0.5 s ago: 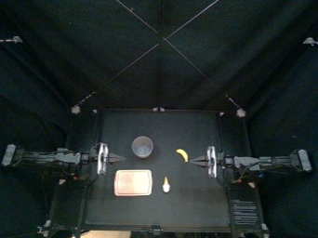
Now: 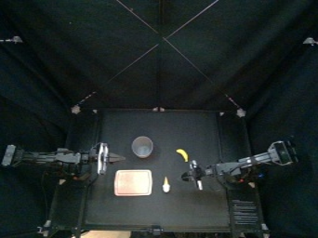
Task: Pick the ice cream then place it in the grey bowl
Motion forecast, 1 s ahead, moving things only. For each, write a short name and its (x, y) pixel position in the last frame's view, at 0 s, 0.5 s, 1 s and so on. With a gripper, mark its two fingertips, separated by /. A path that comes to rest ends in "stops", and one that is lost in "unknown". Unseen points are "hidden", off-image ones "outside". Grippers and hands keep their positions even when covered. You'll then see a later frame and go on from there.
right gripper: (181, 178)/(181, 180) (169, 178)/(171, 190) (163, 183)/(165, 194)

